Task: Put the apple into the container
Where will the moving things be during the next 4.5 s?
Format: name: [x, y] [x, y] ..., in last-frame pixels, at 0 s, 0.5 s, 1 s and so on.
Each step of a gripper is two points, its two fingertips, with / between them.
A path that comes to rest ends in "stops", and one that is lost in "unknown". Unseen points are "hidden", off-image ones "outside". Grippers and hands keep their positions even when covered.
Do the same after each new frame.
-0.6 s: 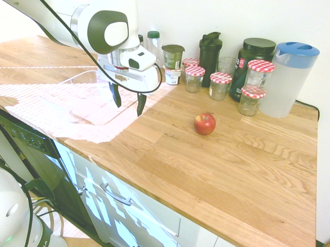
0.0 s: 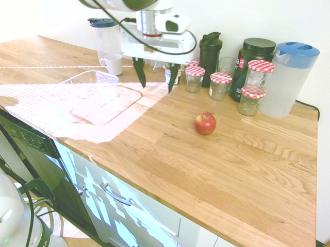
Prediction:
red apple: [205, 124] [205, 124] [205, 124] [204, 124] [199, 120] [171, 101] [108, 72] [100, 80] [93, 88] [89, 93]
white gripper with black fingers: [144, 87]/[169, 93] [168, 105]/[195, 109] [193, 123]/[220, 126] [189, 128]/[215, 131] [185, 124]/[210, 128] [159, 106]/[182, 109] [97, 77]/[119, 78] [89, 84]/[111, 85] [82, 92]/[103, 92] [77, 96]/[98, 96]

